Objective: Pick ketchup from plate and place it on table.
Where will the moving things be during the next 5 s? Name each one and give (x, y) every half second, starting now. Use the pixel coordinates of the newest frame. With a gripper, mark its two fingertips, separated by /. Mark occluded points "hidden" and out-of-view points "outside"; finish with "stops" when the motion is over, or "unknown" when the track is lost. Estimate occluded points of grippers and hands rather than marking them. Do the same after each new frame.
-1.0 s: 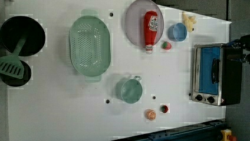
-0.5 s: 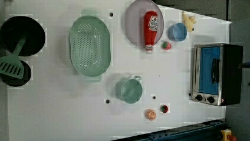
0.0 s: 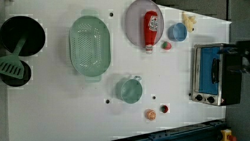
red plush ketchup bottle: (150, 31) (150, 31) (150, 31) (150, 31) (150, 31) (150, 31) (150, 31) (156, 34) (179, 39) (206, 46) (214, 55)
black two-finger gripper: (218, 53)/(228, 69) (184, 54)/(197, 63) (168, 43)/(181, 49) (155, 40)/(168, 44) (149, 35)/(161, 38) (145, 31)/(157, 34) (143, 31)/(155, 34) (150, 33)/(162, 35) (172, 38)/(185, 40) (198, 42)/(212, 44) (206, 51)/(220, 54)

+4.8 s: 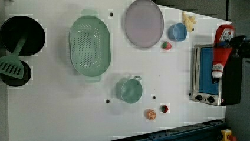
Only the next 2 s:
red plush ketchup bottle: (222, 49) (202, 64) (184, 76) (170, 79) (162, 80)
black two-finger gripper: (214, 45)/(228, 47) (195, 60)/(208, 63) (176, 74)/(189, 77) (165, 76)/(176, 80) (168, 75)/(180, 83)

